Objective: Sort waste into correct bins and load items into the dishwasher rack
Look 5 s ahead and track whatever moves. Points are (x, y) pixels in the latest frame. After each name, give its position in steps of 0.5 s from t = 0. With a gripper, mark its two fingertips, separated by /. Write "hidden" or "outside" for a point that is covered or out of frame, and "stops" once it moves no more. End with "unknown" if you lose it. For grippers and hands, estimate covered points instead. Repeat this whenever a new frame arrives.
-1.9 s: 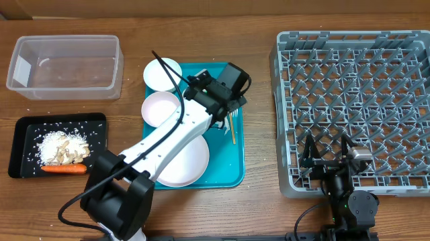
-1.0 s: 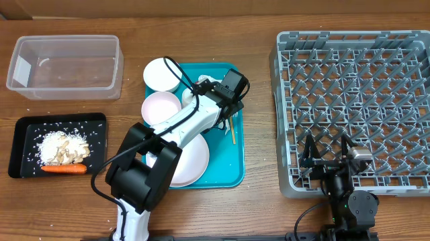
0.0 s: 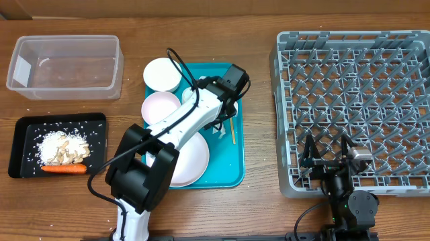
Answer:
red wrapper: hidden (204, 87) hidden hidden hidden (210, 112) (215, 111) (214, 97) (152, 60) (80, 72) (85, 82)
robot's left gripper: (206, 120)/(220, 112) (213, 124)/(229, 118) (199, 112)/(210, 106) (204, 115)/(215, 109) (206, 108)/(219, 103) (211, 106)/(214, 105) (217, 106)/(217, 106) (229, 95)/(229, 95) (134, 42)/(134, 42) (59, 69)/(69, 36) (136, 58)/(156, 37)

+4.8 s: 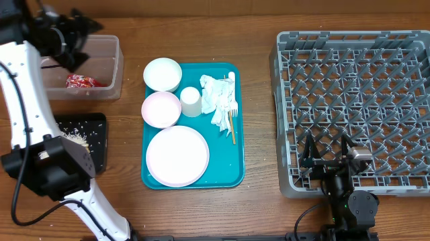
small white napkin: (223, 111) (223, 111) (223, 111) (223, 111) hidden hidden hidden hidden hidden (74, 67) (74, 67)
robot's left gripper: (88, 56)/(101, 27) (194, 79)/(226, 76) (210, 116)/(239, 115) (215, 123)/(236, 121) (221, 122)/(225, 122) (225, 110)/(225, 110) (167, 46)/(167, 45) (68, 57)/(74, 39) (106, 51)/(119, 30) (221, 88)/(253, 91) (218, 91)/(248, 89)

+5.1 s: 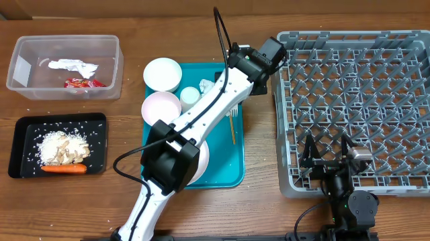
large crumpled white napkin: (216, 98) (216, 98) (216, 98) (216, 98) (216, 98) (206, 97) (158, 89) (110, 81) (71, 75) stops
robot's left gripper: (220, 86)/(250, 83) (215, 74)/(241, 70) (222, 88)/(241, 87) (226, 88)/(236, 87) (226, 87)/(231, 87) (224, 86)/(224, 86) (222, 40)/(222, 40) (86, 18)/(87, 18) (45, 63)/(71, 38) (70, 80)/(100, 50) (63, 126)/(82, 89)

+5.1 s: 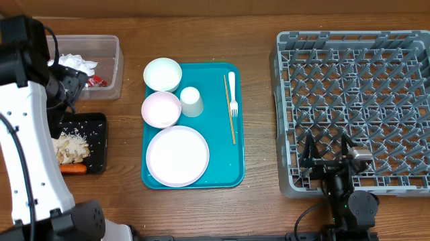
pink plate: (177, 156) (177, 156) (177, 156) (177, 156) (177, 156) (177, 156) (197, 151) (239, 125) (344, 42) (381, 54) (375, 57)
robot's left gripper: (60, 130)/(78, 92) (39, 153)/(38, 112) stops
robot's right gripper: (309, 135)/(342, 135) (291, 156)/(302, 137) (296, 108)/(323, 95) (188, 127)/(219, 112) (189, 150)/(213, 143) (203, 148)/(213, 147) (214, 155)/(214, 155) (263, 125)/(263, 125) (397, 53)/(397, 53) (411, 61)/(411, 61) (378, 66)/(390, 66)

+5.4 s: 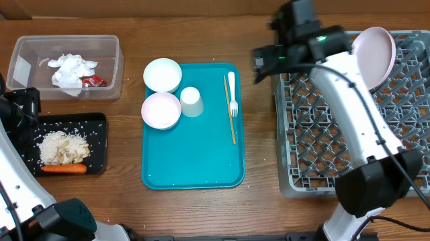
white cup: (191, 102) (191, 102) (191, 102) (200, 98) (288, 40) hidden (402, 114) hidden hidden (402, 114) (402, 114)
robot's right gripper: (245, 66)/(277, 59) (171, 97)/(199, 89) (178, 103)/(206, 96) (188, 99)/(205, 95) (299, 31)/(323, 36) outside (418, 85)/outside (366, 45)/(397, 66) (182, 100)/(200, 97) (176, 123)/(192, 119) (144, 135)/(162, 119)

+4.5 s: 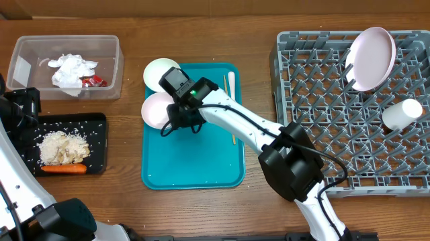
pink bowl: (161, 110) hidden (161, 110) (163, 114) (172, 119) (275, 75) (314, 71) (320, 74) (316, 69) (312, 67) (321, 70)
robot's right gripper: (176, 123)/(192, 119) (144, 135)/(162, 119) (147, 136)/(161, 122) (151, 137)/(159, 128) (163, 127)/(163, 127) (267, 58)/(267, 58) (332, 55)/(332, 55) (323, 71)/(323, 71) (322, 62)/(322, 62) (316, 61)/(316, 61) (336, 63)/(336, 64)

